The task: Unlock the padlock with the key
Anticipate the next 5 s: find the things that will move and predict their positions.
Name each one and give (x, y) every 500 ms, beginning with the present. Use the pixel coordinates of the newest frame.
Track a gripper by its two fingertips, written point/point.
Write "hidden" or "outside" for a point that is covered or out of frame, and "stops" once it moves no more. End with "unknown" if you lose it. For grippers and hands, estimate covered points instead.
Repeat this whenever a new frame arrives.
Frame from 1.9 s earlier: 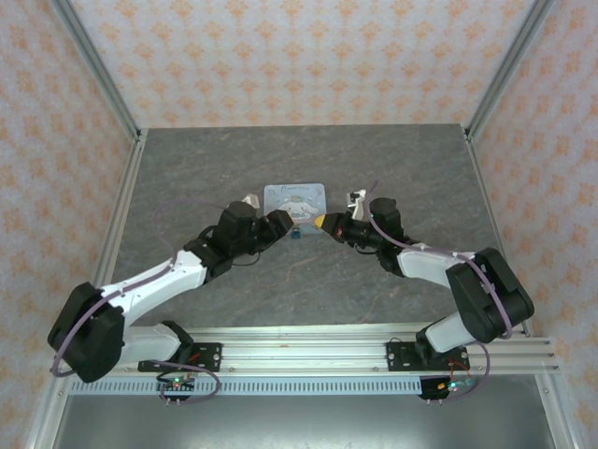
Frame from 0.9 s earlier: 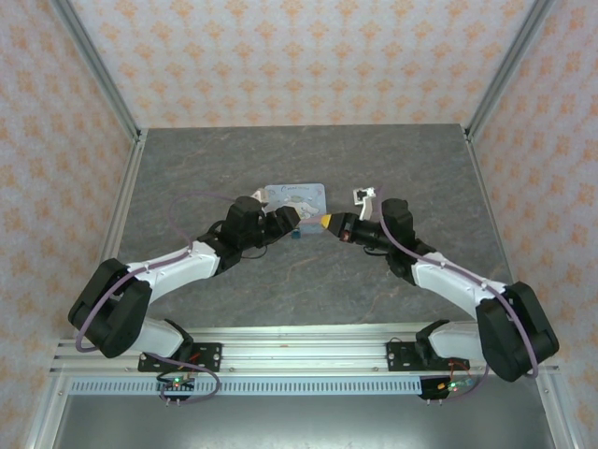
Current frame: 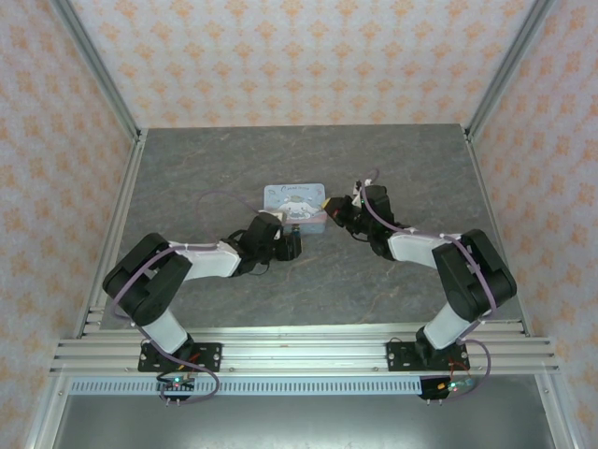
light blue cartoon tin box: (294, 209) (295, 208) (296, 207) (296, 205) (296, 203) (296, 203) (296, 201) (295, 199) (296, 196) (306, 191) (309, 189)
small teal padlock: (296, 232) (297, 231) hidden hidden hidden hidden hidden hidden hidden (314, 213) hidden
robot's left gripper: (284, 245)/(298, 245) (288, 235)/(301, 237) (297, 231)/(310, 233) (297, 231)/(310, 232) (303, 229)/(314, 226) (304, 229)/(311, 225) (304, 228)/(308, 225) (305, 228)/(308, 225) (303, 221)/(306, 218) (315, 207)/(315, 207) (308, 215)/(314, 210)
robot's right gripper: (325, 205)/(325, 205) (325, 205)/(325, 205) (325, 205)/(325, 205) (324, 204)/(324, 204) (325, 201)/(325, 201) (325, 201)/(325, 201) (325, 200)/(325, 200) (325, 200)/(325, 200) (330, 190)/(330, 190) (338, 221)/(339, 221) (342, 214)/(342, 214)

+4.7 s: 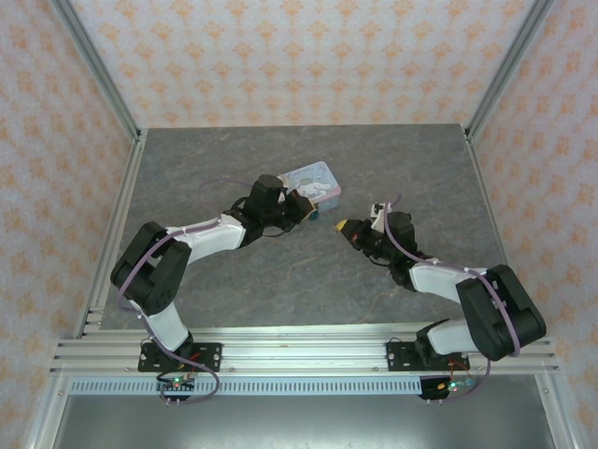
light blue cartoon tin box: (309, 189) (308, 189) (307, 189) (304, 189) (300, 189) (296, 190) (296, 187) (297, 184) stops
robot's left gripper: (313, 208)/(313, 207) (305, 220)/(319, 212) (304, 226)/(321, 220) (293, 218)/(312, 212) (277, 222)/(301, 219) (285, 219)/(304, 218) (290, 216)/(310, 216) (297, 210)/(317, 210) (303, 207)/(320, 203) stops
robot's right gripper: (340, 226)/(340, 226) (351, 194)/(351, 194) (360, 182)/(360, 182) (336, 191)/(336, 191) (344, 183)/(344, 184) (329, 171)/(329, 171) (326, 177)/(326, 177) stops

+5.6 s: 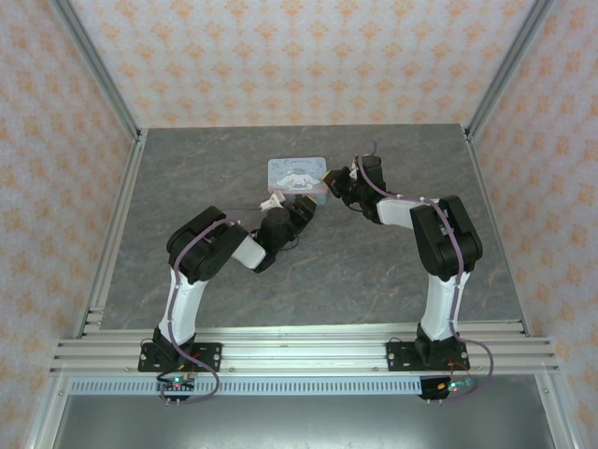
light blue cartoon tin box: (297, 181) (297, 181) (297, 181) (294, 183) (290, 185) (295, 188) (300, 192) stops
small metal key: hidden hidden hidden hidden hidden (320, 230) (320, 225) (320, 217) (317, 214) (314, 210) (312, 207)
robot's left gripper: (307, 209)/(313, 200) (307, 208)/(312, 200) (305, 206)/(308, 200) (306, 205)/(307, 203) (296, 209)/(297, 208) (299, 208)/(300, 206) (303, 210)/(304, 209) (304, 203)/(305, 202) stops
robot's right gripper: (324, 179)/(324, 179) (324, 179)/(324, 179) (324, 179)/(324, 179) (323, 178)/(323, 178) (324, 178)/(324, 178) (330, 222)/(330, 222) (321, 221)/(321, 221) (326, 214)/(326, 214) (325, 205)/(325, 205) (318, 203)/(319, 203) (318, 206)/(318, 206)

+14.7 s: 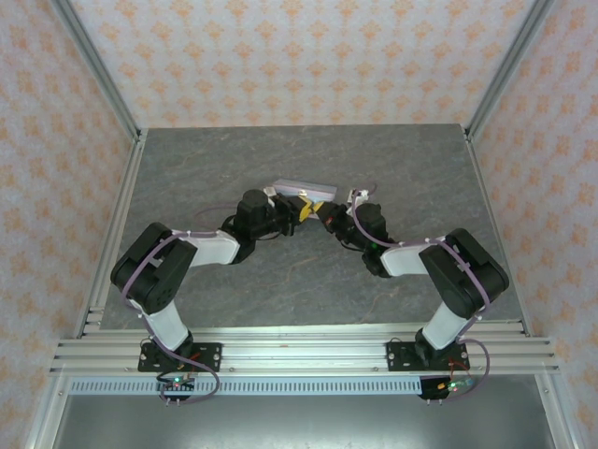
small metal key: (311, 208) (321, 222) (319, 218) (317, 215) (315, 212) stops
robot's right gripper: (316, 207)/(316, 207) (328, 219)/(328, 219) (326, 210)/(326, 210) (322, 211)/(322, 211) (320, 208)/(320, 208) (319, 208)/(319, 208) (321, 213)/(321, 213) (320, 210)/(320, 210) stops

